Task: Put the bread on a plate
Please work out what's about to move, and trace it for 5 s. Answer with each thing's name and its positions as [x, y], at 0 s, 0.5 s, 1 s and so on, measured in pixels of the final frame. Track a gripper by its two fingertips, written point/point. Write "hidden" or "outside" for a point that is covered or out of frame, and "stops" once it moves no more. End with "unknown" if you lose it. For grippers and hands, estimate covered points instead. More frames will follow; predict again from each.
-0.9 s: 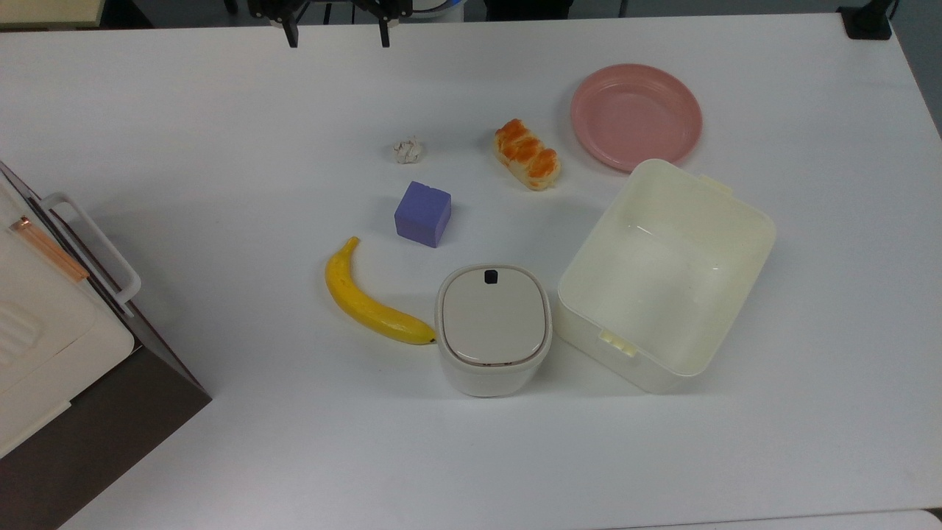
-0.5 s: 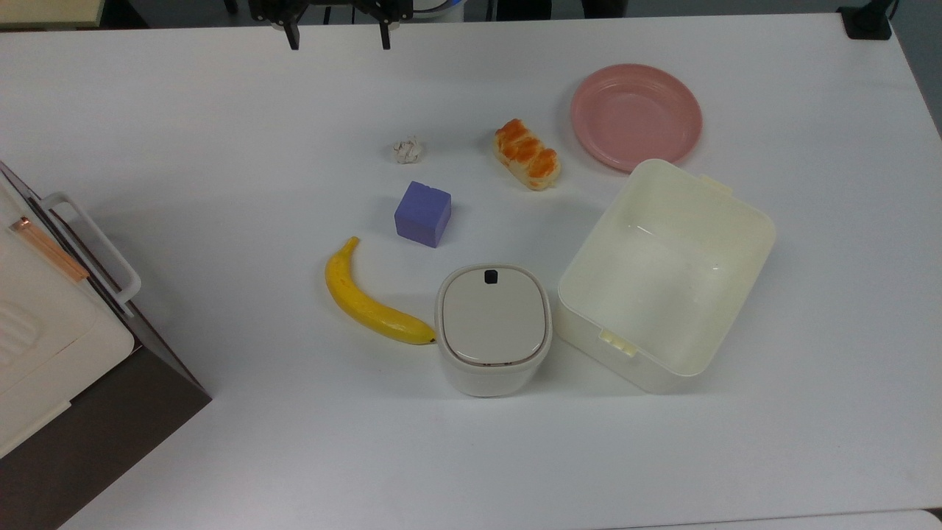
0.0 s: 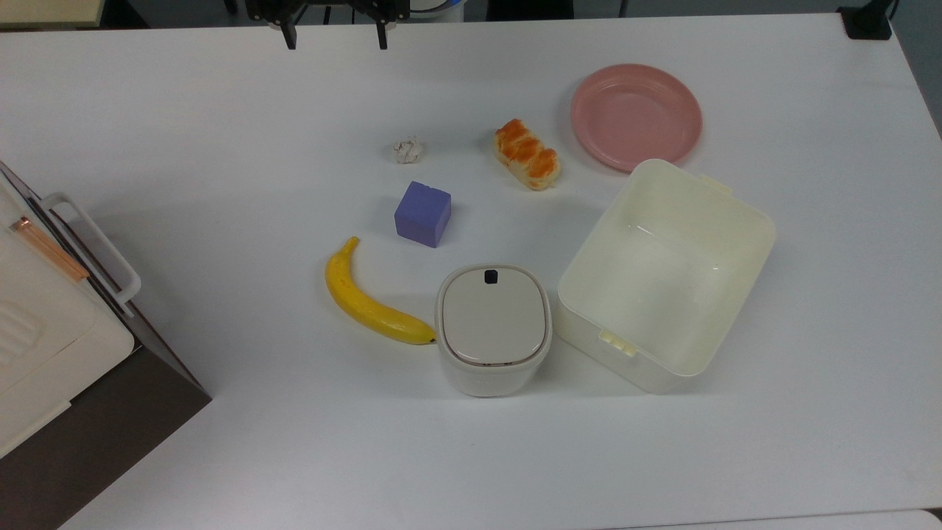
toy bread loaf: [527, 155] [527, 155] [527, 155] [527, 155] [527, 155] [527, 155] [527, 155] [527, 153] [528, 156] [553, 157] [612, 136]
gripper: [297, 43]/[380, 43] [296, 44]/[379, 44] [296, 48]/[378, 48] [299, 51]/[380, 51] [332, 79]/[409, 75] [423, 135]/[485, 108] [491, 149]/[539, 114] [522, 162]/[566, 129] [517, 170]/[547, 149] [531, 181]/[561, 163] [601, 143]/[632, 126]

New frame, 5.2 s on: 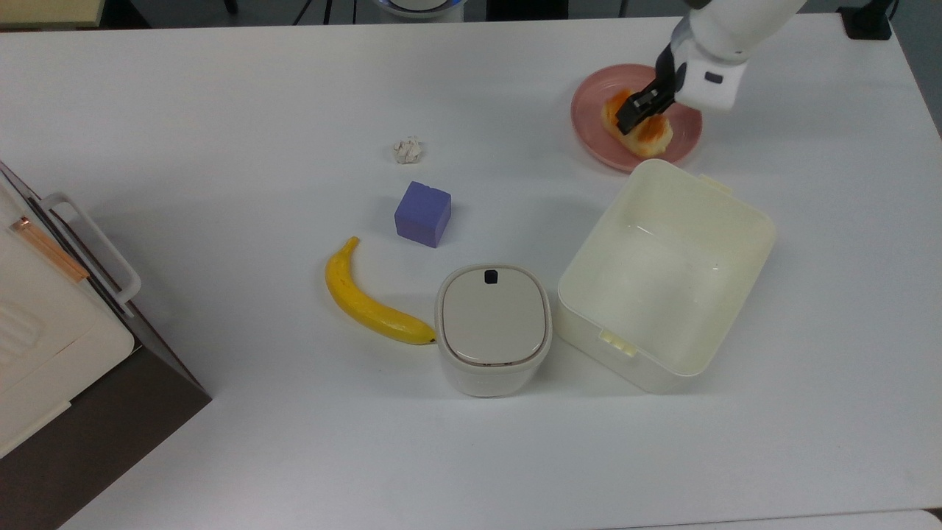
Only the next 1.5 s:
gripper: [625, 128]/[657, 110] [638, 118]/[680, 93] [587, 136]/[640, 118] [429, 147]/[500, 148]

